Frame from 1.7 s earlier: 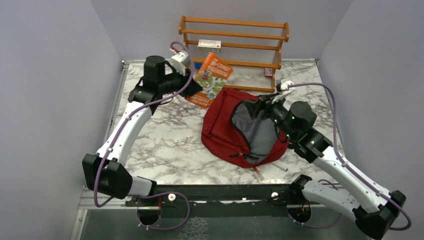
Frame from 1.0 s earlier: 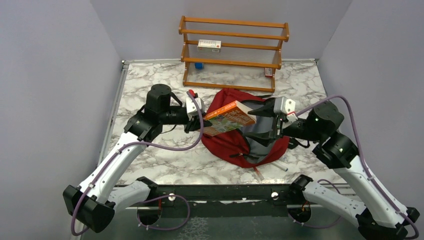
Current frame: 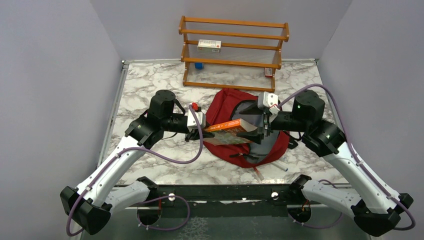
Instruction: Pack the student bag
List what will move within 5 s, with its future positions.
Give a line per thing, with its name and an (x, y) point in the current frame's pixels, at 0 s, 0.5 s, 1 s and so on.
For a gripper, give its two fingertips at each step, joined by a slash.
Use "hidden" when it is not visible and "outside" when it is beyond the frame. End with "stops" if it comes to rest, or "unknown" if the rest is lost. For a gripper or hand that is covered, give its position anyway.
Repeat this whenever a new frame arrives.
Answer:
orange illustrated book: (231, 131) (231, 132) (231, 134) (233, 127) (255, 108) (272, 96) (283, 90) (294, 87) (303, 85) (304, 91) (301, 103)
robot's left gripper: (215, 131)/(215, 135) (216, 131)/(216, 135) (217, 132)/(216, 136) (218, 119)/(219, 133) (215, 101)/(223, 116) (218, 99)/(228, 108) (234, 102)/(245, 110) (249, 118)/(258, 127) (247, 123)/(254, 133) (250, 127)/(251, 128) (241, 113)/(241, 113)
robot's right gripper: (236, 134)/(238, 114) (239, 137)/(239, 127) (239, 136)/(239, 130) (241, 134)/(243, 128) (261, 104)/(266, 103) (275, 97)/(280, 97) (295, 88)/(299, 90) (306, 90)/(308, 92) (311, 90)/(314, 92) (312, 95)/(315, 98) (310, 104)/(313, 107)

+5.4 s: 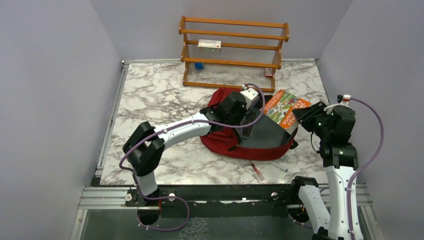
orange illustrated book: (286, 111) (272, 119) (258, 122) (241, 119) (232, 118) (231, 119) (231, 119) (231, 119) hidden hidden (249, 113)
robot's left gripper: (241, 113)/(241, 113) (240, 112)/(240, 112) (242, 110)/(242, 110) (243, 110)/(243, 110) (243, 109)/(243, 109) (243, 110)/(243, 110) (243, 111)/(243, 111) (244, 114)/(244, 114) (249, 117)/(249, 117) (248, 117)/(248, 117) (252, 108)/(252, 108)
robot's right gripper: (295, 110)/(298, 113) (279, 120)/(282, 122) (271, 115)/(273, 118) (252, 111)/(254, 113) (239, 110)/(241, 112) (242, 107)/(248, 112) (258, 107)/(267, 112) (279, 108)/(294, 115) (285, 122)/(301, 129) (287, 128)/(292, 130) (293, 115)/(293, 115)

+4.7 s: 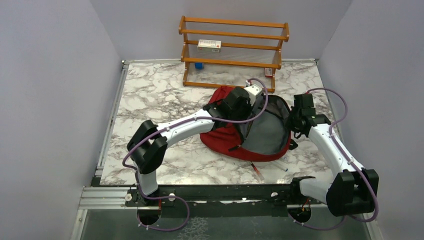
orange illustrated book: hidden (249, 113) (242, 113) (223, 118) hidden hidden hidden hidden hidden hidden hidden
red backpack: (246, 125) (257, 113) (245, 111) (218, 118) (212, 123) (214, 125) stops
robot's left gripper: (250, 114)/(250, 114) (253, 93)/(253, 93) (234, 82)/(234, 82) (208, 80)/(208, 80) (208, 90)/(208, 90) (218, 104)/(219, 105) (221, 98)/(233, 103) (203, 106)/(216, 109) (216, 111)/(228, 115) (205, 116)/(219, 121) (190, 129)/(204, 131)
robot's right gripper: (289, 127)/(289, 127) (298, 89)/(298, 89) (272, 83)/(272, 83) (239, 89)/(239, 89) (239, 90)/(239, 90) (246, 105)/(249, 105) (256, 106)/(262, 106) (258, 114)/(265, 114) (260, 116)/(266, 116) (257, 125)/(262, 124) (237, 127)/(239, 126)

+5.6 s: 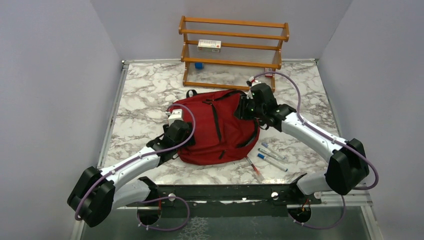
robot's left gripper: (178, 137)/(192, 136) (178, 136)/(192, 135) (181, 135)/(195, 134) (184, 135)/(197, 135) (185, 136)/(198, 136) (186, 137)/(199, 138) (186, 137)/(198, 137) (192, 129)/(204, 133) (208, 129)/(217, 142) (214, 132)/(220, 144) (218, 139)/(218, 139)
robot's right gripper: (234, 114)/(239, 114) (233, 136)/(238, 135) (223, 159)/(228, 159) (221, 154)/(226, 156) (219, 154)/(225, 156) (222, 155)/(223, 156) (224, 144)/(224, 144) (229, 135)/(229, 135) (224, 133)/(224, 133) (224, 133)/(224, 133) (233, 127)/(233, 127)

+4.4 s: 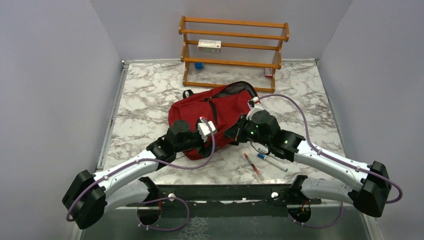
red backpack: (213, 120) (212, 120) (212, 120) (209, 120) (208, 120) (208, 122) (208, 124) (207, 127) (207, 130) (205, 130) (203, 128)
robot's left gripper: (213, 133)/(219, 147) (218, 139)/(218, 139) (211, 139)/(211, 139) (199, 132)/(199, 132) (203, 120)/(215, 134) (231, 123)/(240, 139) (240, 134)/(242, 137) (237, 147)/(237, 147) (233, 153)/(233, 153) (227, 153)/(227, 153) (216, 144)/(216, 144)
robot's right gripper: (224, 132)/(224, 132) (230, 129)/(230, 129) (247, 115)/(247, 115) (255, 108)/(255, 108) (247, 110)/(247, 110) (247, 119)/(247, 119) (249, 122)/(249, 122) (250, 123)/(250, 123) (250, 116)/(250, 116) (247, 103)/(247, 103) (245, 99)/(245, 99)

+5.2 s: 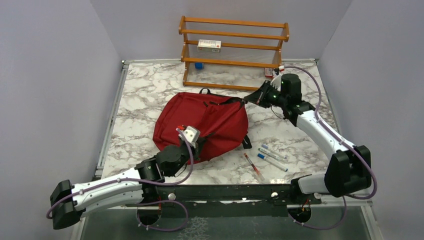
red backpack: (201, 127) (201, 130) (201, 132) (201, 134) (201, 135) (200, 137) (201, 139) (201, 139) (201, 139) (205, 144) (204, 138)
red pen: (254, 167) (254, 167) (254, 167) (254, 167) (254, 167) (254, 167) (254, 167) (254, 167) (254, 167) (259, 175) (260, 177)
robot's left gripper: (206, 138)/(206, 138) (203, 134)/(217, 150) (230, 133)/(242, 149) (240, 136)/(246, 146) (239, 150)/(239, 150) (240, 160)/(240, 160) (241, 163)/(241, 163) (240, 163)/(240, 163) (240, 163)/(240, 163) (244, 175)/(244, 175) (236, 146)/(236, 146)
robot's right gripper: (247, 98)/(247, 98) (248, 114)/(248, 114) (250, 121)/(250, 121) (249, 122)/(249, 122) (248, 124)/(248, 124) (243, 123)/(243, 123) (239, 117)/(239, 117) (233, 115)/(233, 115) (229, 109)/(229, 109) (230, 88)/(230, 88) (245, 84)/(247, 85)

